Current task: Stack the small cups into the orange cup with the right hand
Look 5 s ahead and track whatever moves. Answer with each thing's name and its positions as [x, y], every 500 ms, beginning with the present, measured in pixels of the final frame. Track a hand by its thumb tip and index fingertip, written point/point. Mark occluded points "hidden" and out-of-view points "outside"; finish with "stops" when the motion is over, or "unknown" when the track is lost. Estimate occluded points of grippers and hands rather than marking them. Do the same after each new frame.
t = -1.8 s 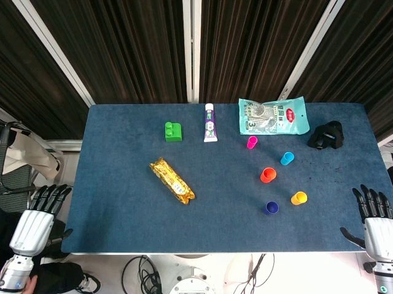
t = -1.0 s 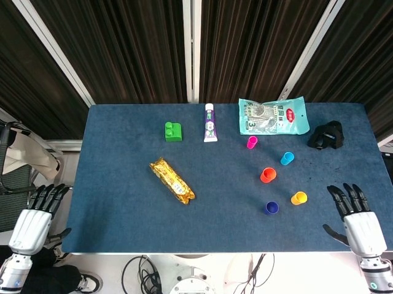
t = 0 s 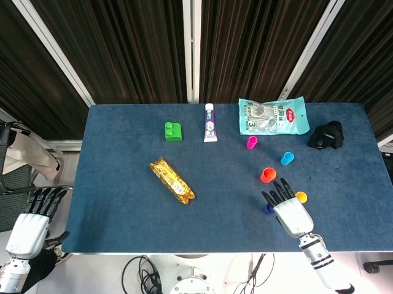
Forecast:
dark blue cup: [271, 208] [271, 208] [271, 208] [270, 191] [274, 173] [270, 171] [269, 174] stops
right robot hand: [276, 217]/[262, 192] [272, 216]/[261, 197] [271, 214]/[263, 200] [273, 198]/[266, 183] [275, 181]/[271, 164] [273, 178]/[266, 162] [272, 178]/[266, 162] [288, 187]/[280, 164] [304, 199]/[295, 172] [312, 212]/[303, 185] [301, 207]/[293, 184]

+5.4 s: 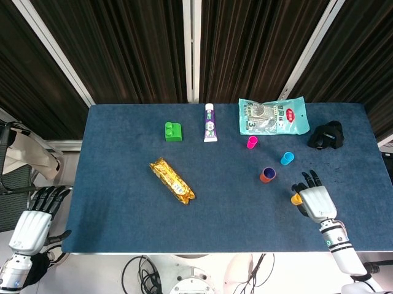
yellow cup: [299, 198] [300, 195] [284, 174] [272, 171] [269, 173] stops
right robot hand: [298, 205]/[292, 187] [298, 202]/[295, 186] [283, 180]/[280, 164] [272, 178]/[267, 160] [276, 178]/[267, 153] [291, 170]/[286, 137] [293, 167]/[289, 140] [288, 166]/[284, 144] [286, 165]/[283, 147] [287, 163]/[284, 147] [281, 165]/[278, 150]

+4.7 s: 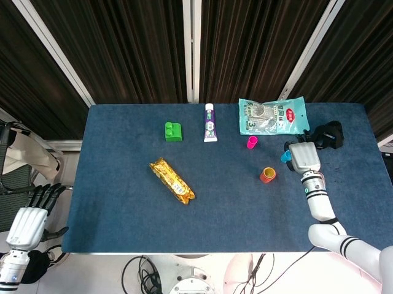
light blue cup: [287, 156] [276, 162] [273, 169] [269, 173] [268, 173] [268, 173] hidden hidden hidden hidden [268, 173]
right robot hand: [287, 162]/[285, 146] [277, 168]/[273, 152] [274, 175]/[269, 159] [272, 178]/[262, 151] [268, 160]/[261, 131] [254, 149]/[249, 122] [253, 150]/[248, 127] [252, 151]/[247, 130] [252, 150]/[248, 131] [253, 150]/[249, 132] [258, 153]/[253, 135]

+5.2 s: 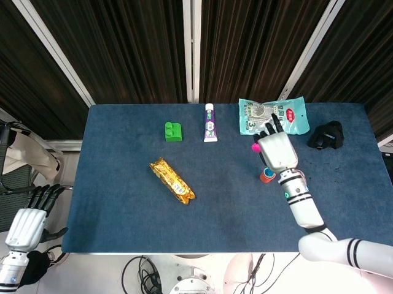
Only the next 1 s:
pink cup: [257, 147] [271, 167] [268, 173]
right robot hand: [260, 154]/[254, 137] [273, 173]/[266, 156] [271, 176]/[264, 159]

